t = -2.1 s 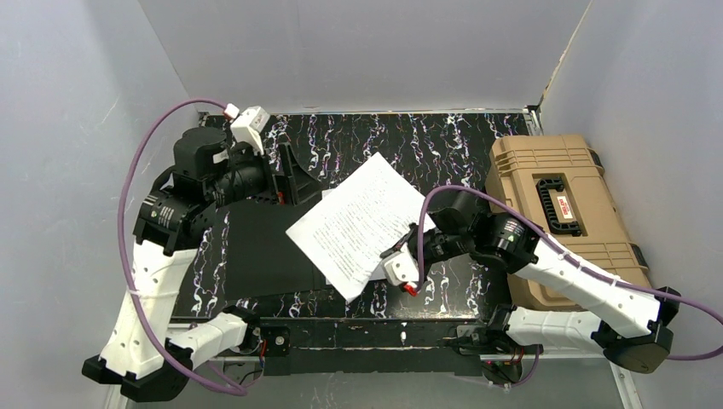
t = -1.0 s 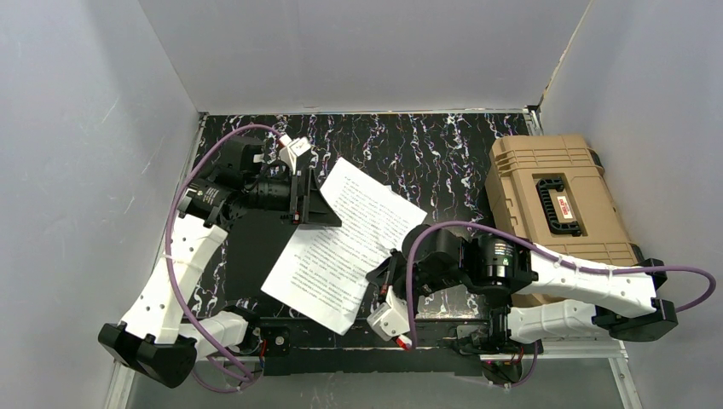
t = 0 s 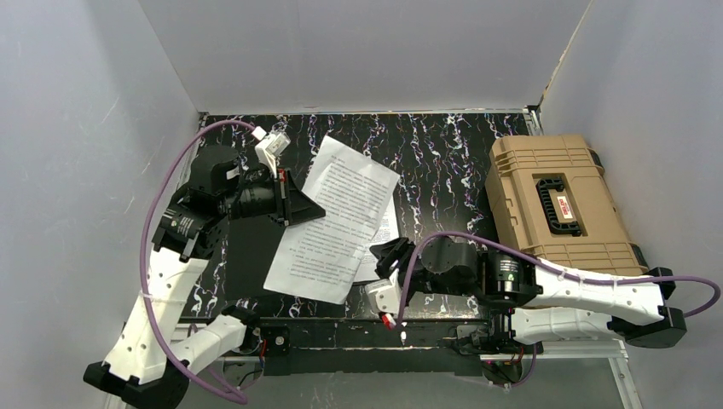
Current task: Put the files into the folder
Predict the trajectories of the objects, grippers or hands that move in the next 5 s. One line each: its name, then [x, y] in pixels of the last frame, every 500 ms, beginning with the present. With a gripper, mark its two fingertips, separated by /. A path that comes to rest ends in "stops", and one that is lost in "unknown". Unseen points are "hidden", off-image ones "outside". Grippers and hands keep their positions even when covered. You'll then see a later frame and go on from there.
printed paper sheet: [332, 220] [326, 213] [322, 207] [330, 208] [333, 207] [332, 205] [331, 201] [332, 198] [332, 196] [335, 193] [345, 183]
robot's left gripper: [325, 211]/[325, 211] [311, 204]/[311, 204] [306, 200]/[306, 200] [306, 204]/[306, 204] [308, 204]/[308, 204] [305, 200]/[305, 200] [307, 195]/[307, 195] [308, 193]/[308, 193] [311, 194]/[311, 194] [310, 191]/[312, 195] [291, 191]/[312, 193]
robot's right gripper: [375, 271]/[370, 250] [362, 233]/[375, 206] [356, 212]/[372, 185] [363, 241]/[364, 205] [370, 245]/[367, 216] [367, 222]/[367, 222] [364, 221]/[364, 221] [371, 212]/[372, 200] [368, 205]/[368, 195] [366, 196]/[366, 196] [371, 184]/[371, 184]

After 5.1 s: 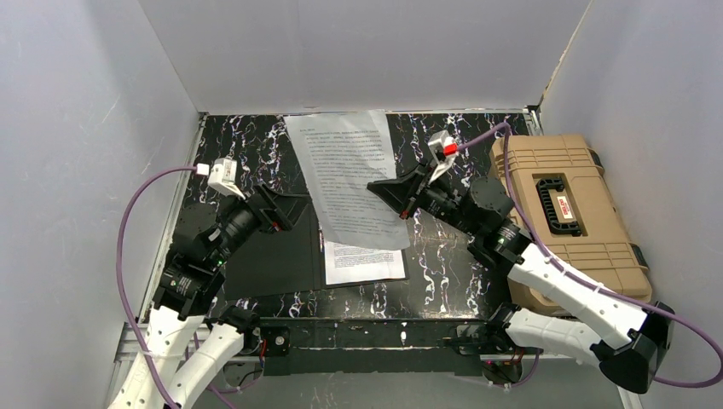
printed paper sheet: [348, 181] [358, 194] [363, 200] [364, 211] [362, 229] stops
robot's left gripper: [284, 197]/[308, 194] [281, 219]/[310, 207] [281, 231]/[309, 217] [286, 235]/[314, 221] [289, 239]/[316, 225] [289, 239]/[316, 224] [289, 239]/[316, 225] [288, 238]/[316, 224] [285, 239]/[313, 225] [278, 240]/[307, 225] [266, 237]/[296, 224]
robot's right gripper: [370, 183]/[370, 183] [368, 193]/[368, 193] [371, 190]/[371, 190] [375, 205]/[375, 205] [375, 215]/[375, 215] [372, 218]/[372, 218] [370, 216]/[372, 217] [370, 218]/[383, 224] [384, 206]/[402, 209] [363, 191]/[377, 191] [328, 214]/[341, 212]

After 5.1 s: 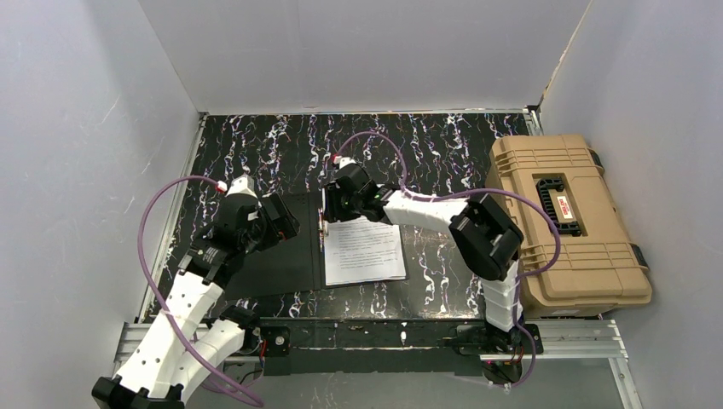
printed paper sheet: [363, 234] [363, 234] [363, 234] [363, 233] [362, 226] [382, 227] [388, 228] stops
stack of printed papers: [363, 234] [363, 234] [363, 234] [363, 233] [362, 227] [382, 228] [388, 229] stops
beige folder with black interior: [317, 240] [317, 240] [317, 240] [317, 240] [318, 242] [337, 242] [342, 242] stops
robot's left gripper: [265, 237]/[295, 224] [262, 238]/[293, 226] [261, 239]/[292, 227] [260, 239]/[292, 226] [263, 239]/[294, 227] [279, 244]/[309, 233] [294, 255]/[322, 242] stops
robot's right gripper: [325, 216]/[338, 213] [319, 221]/[331, 218] [321, 222]/[327, 221] [323, 224]/[327, 223] [323, 223]/[327, 222] [343, 223]/[347, 222] [352, 225]/[356, 224] stops

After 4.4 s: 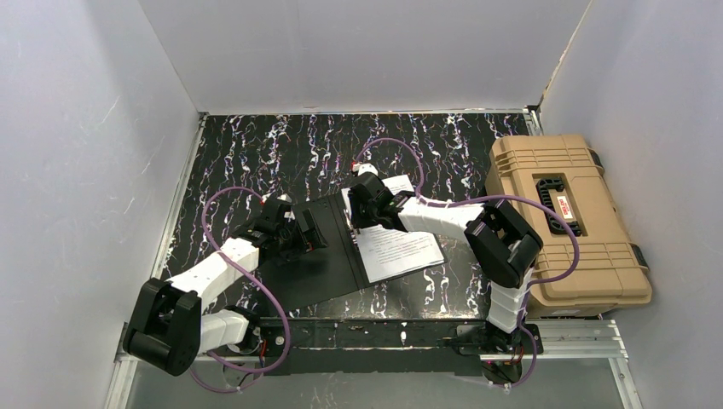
robot's right gripper: [353, 220]/[359, 219] [353, 222]/[358, 221] [355, 222]/[356, 221] [357, 225]/[358, 224] [361, 232]/[362, 232] [356, 219]/[358, 219] [341, 220]/[345, 218] [345, 231]/[349, 229] [348, 235]/[350, 234] [353, 242]/[353, 242] [357, 246]/[358, 246]

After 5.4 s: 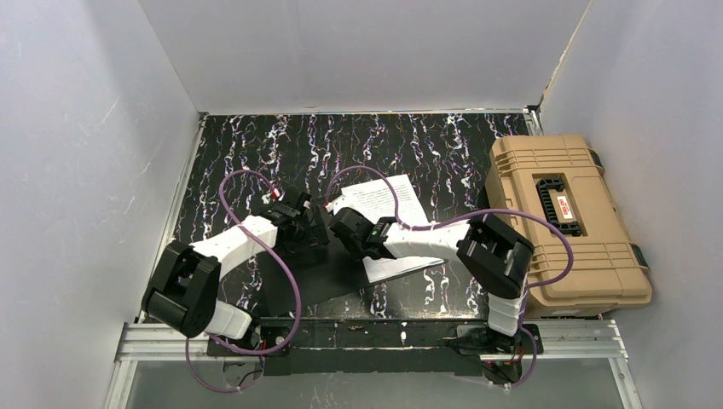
printed paper sheet: [392, 229] [392, 229] [392, 229] [392, 229] [392, 229] [392, 229] [391, 227] [392, 225] [400, 209] [402, 198] [400, 193]
stack of printed papers: [392, 230] [392, 230] [392, 230] [392, 230] [392, 230] [392, 230] [391, 228] [392, 226] [400, 210] [402, 199] [400, 194]
beige folder with black interior: [346, 243] [346, 243] [346, 243] [346, 243] [346, 243] [346, 243] [346, 243] [347, 243] [354, 228] [355, 218] [354, 213]
robot's left gripper: [294, 252]/[322, 243] [294, 253]/[322, 243] [292, 255]/[321, 246] [282, 248]/[312, 238] [273, 243]/[304, 232] [270, 244]/[302, 234] [270, 244]/[302, 234] [266, 247]/[298, 235] [255, 246]/[284, 229] [256, 253]/[277, 230] [272, 248]/[285, 224]
robot's right gripper: [358, 248]/[358, 248] [354, 249]/[358, 247] [351, 242]/[360, 237] [344, 226]/[352, 222] [348, 232]/[354, 229] [349, 232]/[353, 229] [351, 230]/[351, 230] [352, 229]/[352, 229] [360, 210]/[360, 210] [368, 202]/[368, 202] [360, 191]/[360, 191]

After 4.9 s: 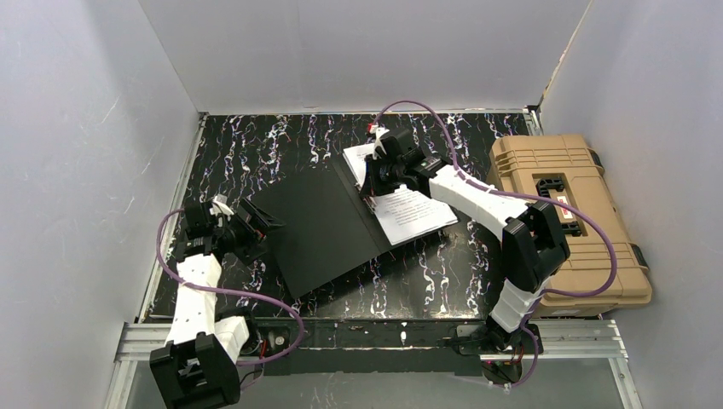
printed paper sheet: [400, 192] [399, 198] [399, 204] [379, 220] [370, 230] [363, 238] [362, 241] [354, 245] [347, 248] hidden hidden
stack of printed papers: [400, 193] [399, 199] [399, 205] [379, 221] [370, 231] [363, 239] [362, 242] [354, 246] [347, 249] [347, 250] hidden
beige folder with black interior: [355, 212] [353, 216] [351, 220] [337, 234] [332, 238] [329, 238] [330, 238] [330, 239] [332, 243] [345, 246] [346, 248]
robot's left gripper: [269, 249]/[284, 225] [282, 238]/[286, 227] [284, 230]/[284, 230] [278, 236]/[278, 236] [275, 235]/[275, 235] [272, 228]/[272, 228] [273, 222]/[273, 222] [280, 219]/[281, 219] [303, 213]/[321, 206] [338, 217]/[360, 213] [320, 216]/[348, 213]
robot's right gripper: [362, 192]/[362, 192] [357, 191]/[357, 191] [362, 204]/[362, 204] [354, 211]/[365, 209] [372, 200]/[394, 195] [391, 222]/[415, 219] [384, 233]/[406, 234] [373, 236]/[392, 236] [368, 245]/[387, 245] [390, 238]/[415, 237] [401, 221]/[428, 220]

